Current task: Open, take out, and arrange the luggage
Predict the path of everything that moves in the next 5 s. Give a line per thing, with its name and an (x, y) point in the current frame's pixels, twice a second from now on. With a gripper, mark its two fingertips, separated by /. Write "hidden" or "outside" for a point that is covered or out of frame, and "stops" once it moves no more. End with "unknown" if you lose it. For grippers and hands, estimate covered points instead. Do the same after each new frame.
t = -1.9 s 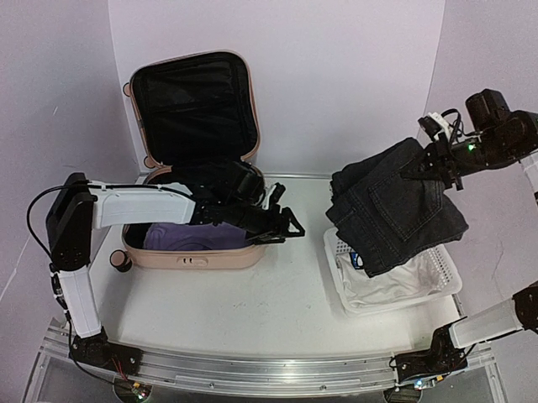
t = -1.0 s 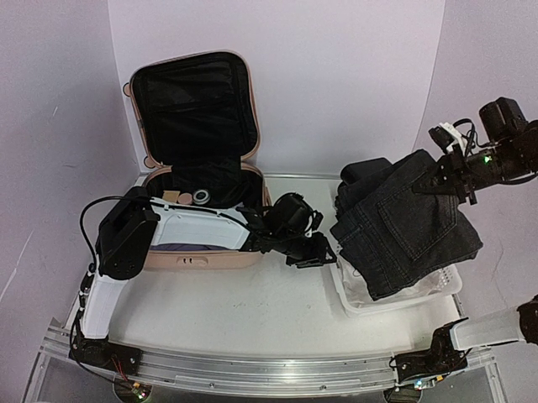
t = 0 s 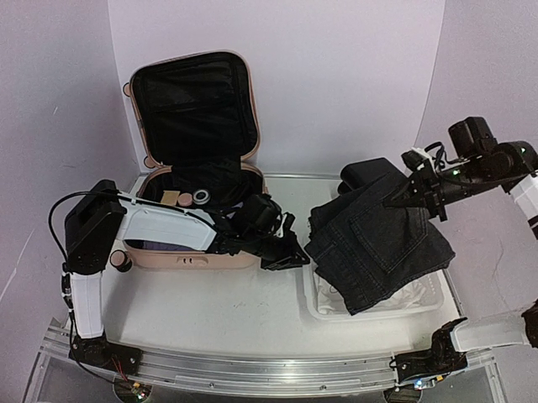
dark folded jeans: (377, 243) (338, 260) (347, 272) (353, 281) (358, 281) stops
white plastic basket: (371, 274) (357, 277) stops
robot's left gripper: (304, 263)/(308, 262) (289, 264)/(292, 262) (289, 263)/(292, 262) (289, 263)/(292, 262) (290, 264)/(293, 263) (277, 249)/(297, 248) (238, 205)/(263, 208) (231, 220)/(253, 223) (235, 228)/(252, 231) (236, 228)/(238, 229) (229, 220)/(230, 221)
robot's right gripper: (386, 205)/(388, 209) (348, 222)/(350, 225) (361, 247)/(363, 250) (380, 264)/(389, 267) (383, 259)/(402, 258) (376, 280)/(391, 279) (366, 246)/(388, 248) (367, 242)/(390, 244) (360, 235)/(382, 238) (321, 218)/(342, 226) (266, 196)/(284, 210)

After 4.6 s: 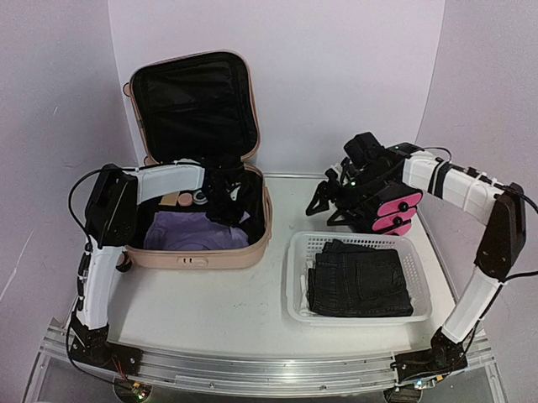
robot's left gripper: (235, 227)/(236, 227) (227, 218)/(229, 218) (220, 213)/(221, 213) (214, 213)/(218, 212) (217, 214)/(220, 213) (219, 218)/(228, 215) (220, 217)/(244, 216) (225, 216)/(250, 218) (232, 216)/(242, 217) (229, 211)/(232, 211) (223, 199)/(226, 199)
robot's right gripper: (307, 213)/(327, 223) (252, 189)/(269, 205) (239, 196)/(256, 213) (233, 198)/(249, 215) (231, 201)/(248, 217) (223, 197)/(244, 215) (249, 178)/(274, 196) (259, 181)/(284, 198) (257, 182)/(282, 199) (247, 189)/(270, 204) (218, 223)/(244, 225)

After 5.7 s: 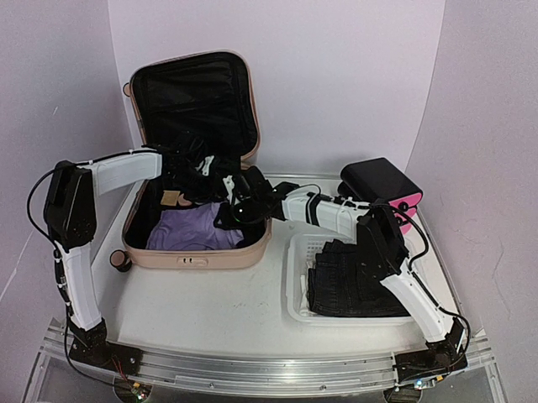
purple folded shirt: (195, 228) (204, 221) (216, 218) (244, 228) (273, 238) (298, 250) (328, 264) (346, 277) (354, 280) (358, 280) (360, 281)
robot's left gripper: (221, 201)/(223, 201) (200, 182)/(222, 178) (175, 173)/(200, 169) (177, 182)/(201, 179) (186, 185)/(208, 179) (190, 188)/(212, 182) (194, 191)/(216, 185) (194, 191)/(216, 185) (195, 192)/(217, 186) (195, 193)/(217, 187) (205, 202)/(227, 197)
robot's right gripper: (215, 225)/(220, 225) (215, 214)/(216, 214) (227, 182)/(227, 184) (261, 199)/(261, 201) (303, 230)/(304, 232) (338, 236)/(338, 238) (371, 253)/(372, 254) (389, 271)/(390, 272) (387, 263)/(388, 264) (414, 263)/(433, 265) (395, 280)/(407, 283)

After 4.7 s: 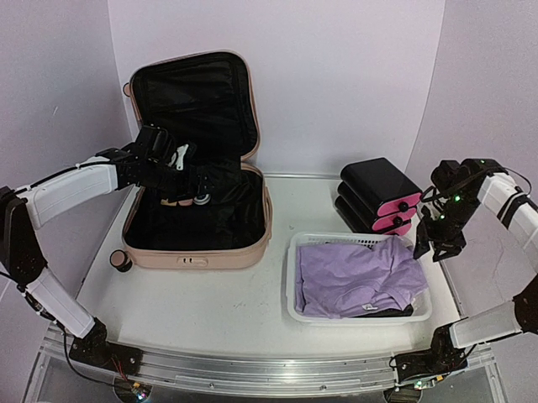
white plastic basket: (358, 279) (360, 279) (362, 280) (364, 281) (365, 281) (381, 282) (396, 282) (400, 282) (406, 283) (422, 285) (422, 285)
purple folded shirt: (360, 280) (361, 281) (362, 283) (364, 283) (365, 284) (382, 284) (398, 284) (402, 284) (407, 284) (423, 286) (421, 286)
robot's left gripper: (196, 195)/(218, 189) (207, 203)/(229, 199) (208, 205)/(230, 201) (287, 235)/(299, 237) (335, 308)/(339, 311) (326, 305)/(331, 310) (328, 284)/(346, 299) (268, 239)/(290, 247) (240, 216)/(265, 221) (246, 227)/(271, 233) (247, 218)/(272, 223)
robot's right gripper: (415, 257)/(433, 260) (400, 293)/(413, 296) (376, 265)/(396, 268) (409, 296)/(421, 297) (404, 292)/(419, 294) (408, 294)/(423, 298) (436, 288)/(460, 296) (383, 254)/(416, 250) (334, 271)/(356, 263) (355, 285)/(384, 276) (392, 184)/(421, 197)

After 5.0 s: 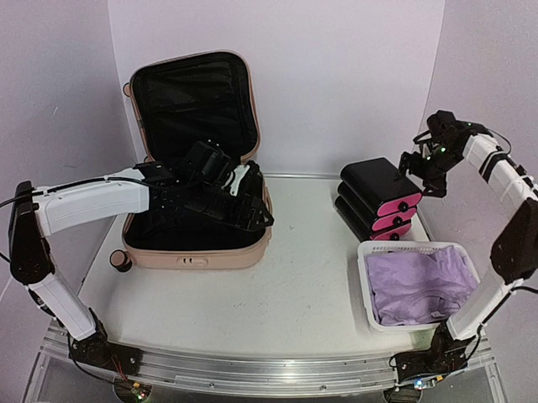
black and pink drawer organizer: (377, 198) (376, 198) (356, 199) (350, 200) (346, 199) (325, 205) (324, 205) (325, 205) (329, 205) stops
robot's left gripper: (247, 218)/(272, 223) (239, 219)/(264, 223) (241, 222)/(266, 227) (246, 219)/(270, 223) (242, 219)/(267, 222) (261, 213)/(284, 215) (300, 209)/(319, 211) (316, 213)/(325, 213) (323, 217)/(332, 218) (318, 234)/(327, 234) (303, 237)/(326, 241)
robot's right gripper: (395, 180)/(423, 193) (402, 180)/(420, 197) (363, 190)/(377, 211) (388, 169)/(403, 194) (365, 179)/(377, 200) (345, 188)/(360, 210) (347, 181)/(365, 202) (345, 182)/(362, 202) (350, 185)/(366, 203) stops

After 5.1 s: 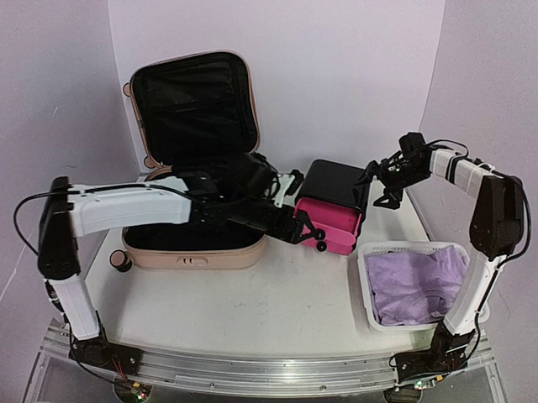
round silver-rimmed cosmetic jar: hidden (201, 197) (201, 197) (201, 197) (201, 197) (203, 197) (204, 198) (262, 195) (311, 199) (318, 211) (319, 212)
robot's left gripper: (288, 226)/(313, 233) (188, 189)/(214, 187) (188, 192)/(213, 192) (193, 200)/(216, 201) (194, 197)/(214, 199) (195, 196)/(215, 197) (197, 196)/(215, 197) (236, 155)/(256, 156) (302, 199)/(321, 207) (309, 202)/(328, 209) (308, 202)/(332, 212)
robot's right gripper: (356, 184)/(375, 203) (370, 195)/(393, 212) (378, 206)/(402, 221) (379, 208)/(403, 224) (380, 209)/(405, 224) (380, 209)/(405, 225) (380, 209)/(405, 225) (380, 208)/(404, 224) (377, 207)/(400, 224) stops

